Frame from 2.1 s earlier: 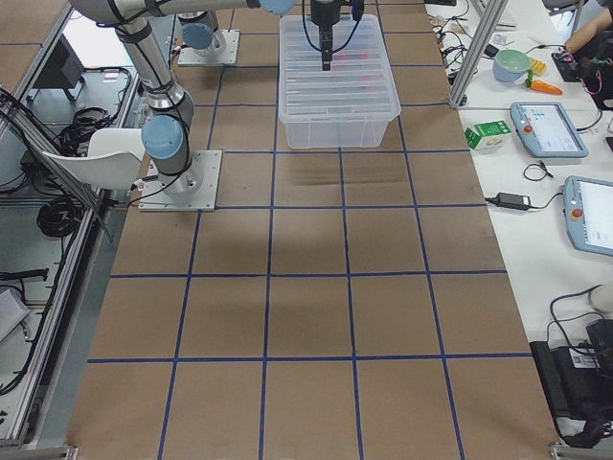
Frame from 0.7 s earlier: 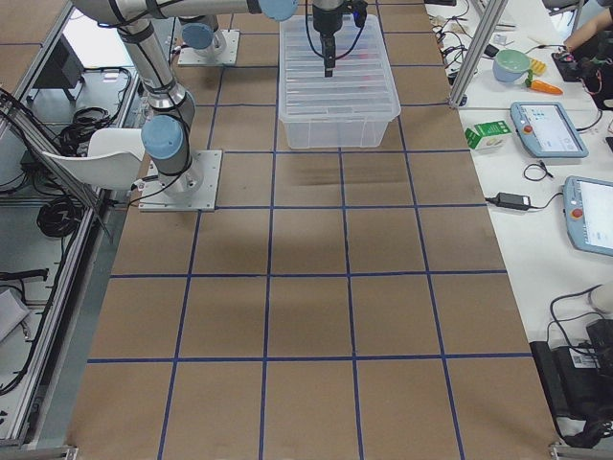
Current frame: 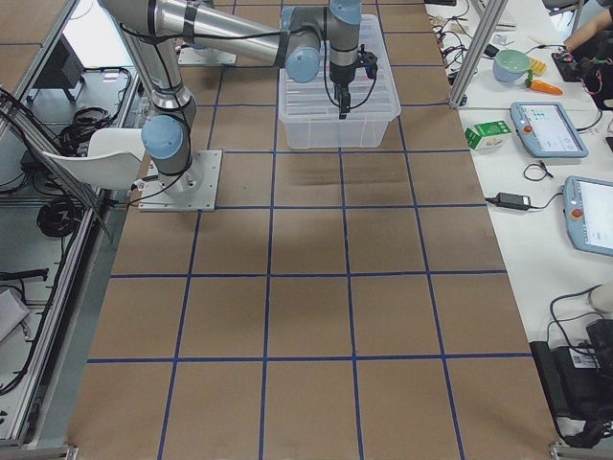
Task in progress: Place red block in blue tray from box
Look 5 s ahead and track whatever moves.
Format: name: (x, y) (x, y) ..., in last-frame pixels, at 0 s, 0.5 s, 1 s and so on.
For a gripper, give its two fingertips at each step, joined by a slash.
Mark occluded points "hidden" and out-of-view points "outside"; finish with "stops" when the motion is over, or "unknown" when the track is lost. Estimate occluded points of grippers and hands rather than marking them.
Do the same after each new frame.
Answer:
clear plastic box lid: (337, 65) (337, 65) (337, 68) (338, 78) (339, 87) (338, 97) (338, 101) (338, 104) stops
robot's left gripper: outside outside outside outside outside outside outside outside/(330, 10) (330, 15)/(330, 25) (329, 35)/(329, 45) (327, 50)/(327, 59)
robot's right gripper: (338, 99)/(342, 118) (341, 110)/(345, 129) (344, 117)/(349, 136) (347, 131)/(352, 151) (348, 143)/(351, 164) (347, 153)/(350, 175) (346, 160)/(350, 182) (344, 166)/(349, 189) (346, 162)/(351, 185) (343, 129)/(348, 153) (330, 100)/(333, 123)

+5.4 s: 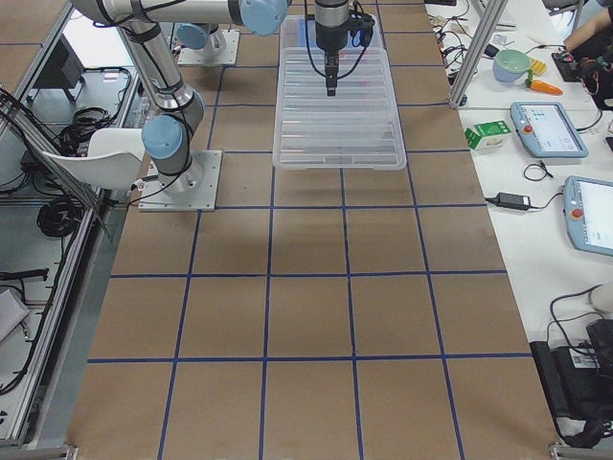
robot's left gripper: (326, 56)/(326, 64) (328, 62)/(328, 70) (329, 67)/(329, 72) (335, 61)/(335, 66) (338, 41)/(338, 45) (339, 6)/(339, 10) outside (330, 10)/(330, 13) (327, 22)/(328, 26) (327, 29)/(327, 32) (327, 30)/(327, 34)
robot's right gripper: (332, 76)/(332, 97) (334, 58)/(333, 77) (335, 58)/(334, 77) (335, 59)/(334, 78) (335, 59)/(335, 78) (335, 59)/(335, 78) (337, 61)/(337, 80) (343, 80)/(346, 101) (336, 124)/(342, 149) (325, 161)/(329, 188) (323, 178)/(327, 204)

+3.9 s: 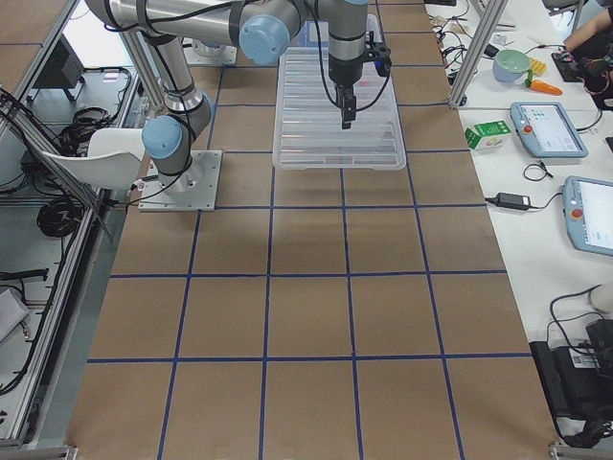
clear plastic box lid: (338, 107) (338, 107) (338, 107) (338, 107) (339, 98) (339, 89) (339, 81) (338, 73) (337, 65) stops
robot's left gripper: (328, 20)/(328, 23) (327, 28)/(327, 31) (327, 30)/(327, 34) (327, 28)/(328, 33) (330, 12)/(331, 21) outside outside outside stops
robot's right gripper: (340, 112)/(345, 136) (326, 153)/(331, 180) (323, 176)/(327, 202) (324, 178)/(327, 203) (328, 167)/(331, 192) (332, 151)/(335, 175) (334, 133)/(336, 155) (335, 124)/(337, 145) (335, 122)/(338, 142) (339, 119)/(342, 139) (338, 92)/(342, 113)

